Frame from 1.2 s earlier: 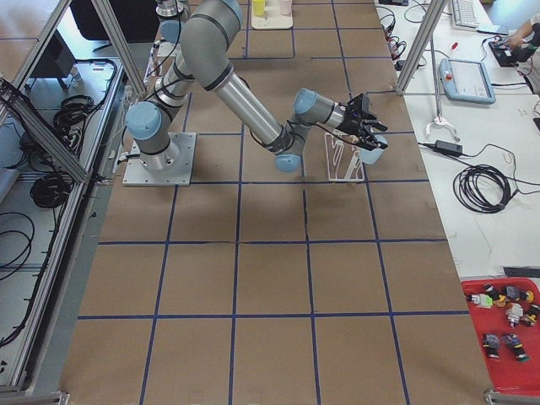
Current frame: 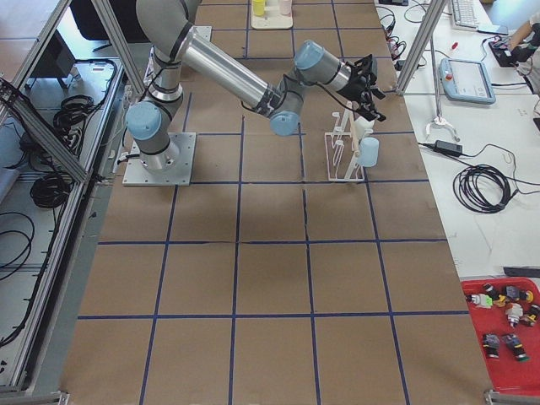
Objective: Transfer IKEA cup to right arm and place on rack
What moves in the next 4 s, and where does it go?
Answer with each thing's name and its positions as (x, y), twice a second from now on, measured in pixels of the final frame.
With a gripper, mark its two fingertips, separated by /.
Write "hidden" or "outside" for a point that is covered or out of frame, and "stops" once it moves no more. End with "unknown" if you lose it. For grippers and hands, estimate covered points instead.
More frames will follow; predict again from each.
robot's right gripper: (384, 97)/(384, 117) (361, 74)/(361, 94) (318, 62)/(316, 82) (288, 46)/(287, 64) (282, 49)/(281, 66) stops

